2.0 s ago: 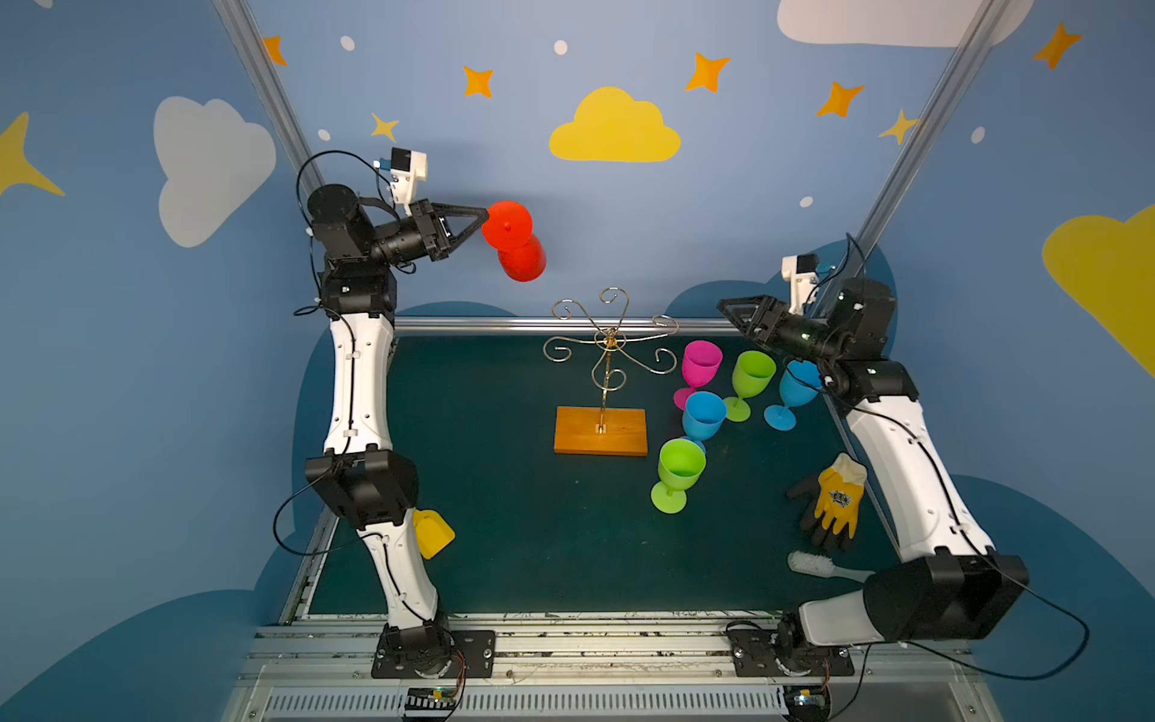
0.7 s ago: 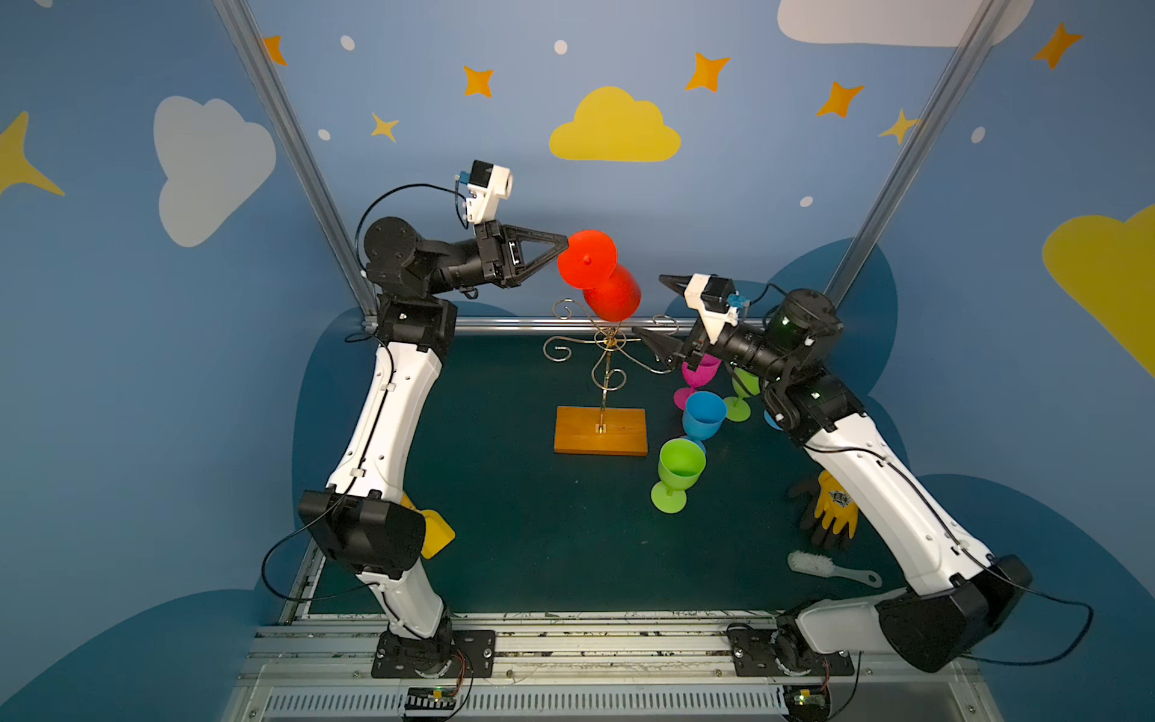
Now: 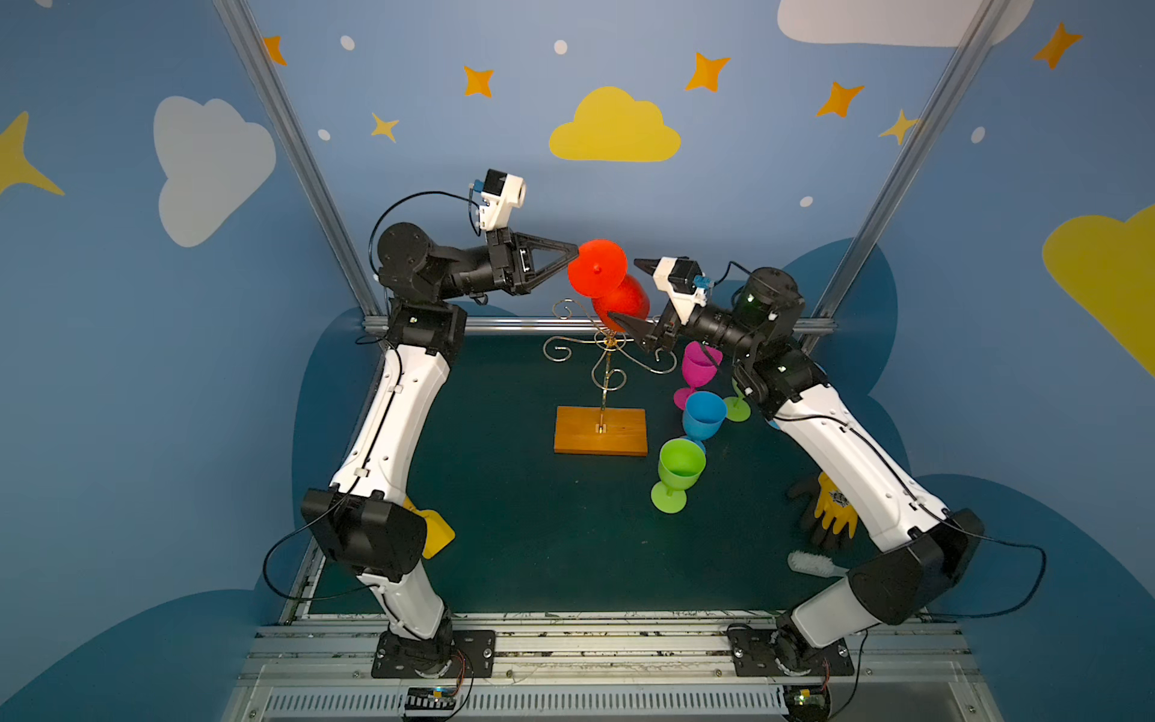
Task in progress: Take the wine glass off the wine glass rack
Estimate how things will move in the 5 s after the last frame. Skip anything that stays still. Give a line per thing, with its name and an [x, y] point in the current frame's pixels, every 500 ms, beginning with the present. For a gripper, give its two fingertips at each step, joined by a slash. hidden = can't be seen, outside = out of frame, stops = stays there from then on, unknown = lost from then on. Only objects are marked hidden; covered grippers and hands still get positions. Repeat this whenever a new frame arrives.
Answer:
red plastic wine glass: [610, 285] [609, 286] [610, 290] [633, 300] [634, 318] [626, 338] [625, 340] [620, 339] [608, 332] [617, 331] [625, 329]
left gripper: [577, 247]/[576, 255] [580, 246]/[578, 253] [577, 239]/[577, 251] [558, 243]/[560, 252] [567, 256]/[575, 274] [587, 269]/[601, 301] [574, 286]/[587, 300] [560, 299]/[571, 303] [543, 307]/[550, 310] [540, 319]/[545, 325] [536, 332]/[539, 340]
right gripper: [633, 262]/[608, 316] [628, 271]/[600, 321] [628, 281]/[599, 328] [652, 299]/[621, 337] [654, 316]/[623, 349] [646, 332]/[617, 361] [651, 336]/[622, 363] [658, 341]/[635, 363] [671, 350]/[661, 357] [676, 343]/[665, 351] [681, 335]/[670, 345]

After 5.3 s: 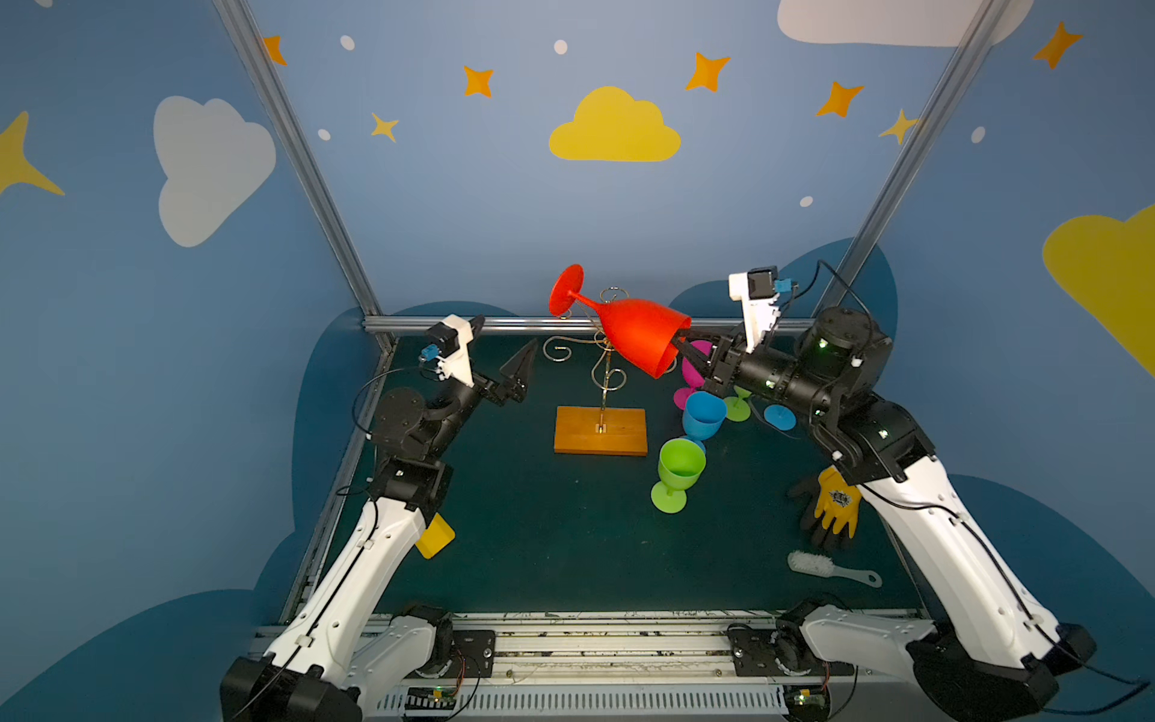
red plastic wine glass: [630, 329] [629, 404] [624, 494] [629, 510] [624, 504] stops
left gripper: [534, 339]/[536, 348] [467, 338]/[472, 345] [453, 338]/[458, 345] [445, 338]/[451, 344] [441, 338]/[446, 343] [444, 354]/[449, 362] [457, 393]/[463, 409] [469, 433]/[476, 456] [473, 451]/[480, 475] [480, 449]/[487, 471] [482, 446]/[487, 467]
right gripper: [684, 330]/[673, 341] [682, 390]/[672, 403] [658, 467]/[650, 478] [644, 478]/[643, 493] [632, 471]/[637, 489] [646, 463]/[652, 482] [688, 453]/[688, 475] [729, 443]/[724, 467] [747, 442]/[740, 467] stops

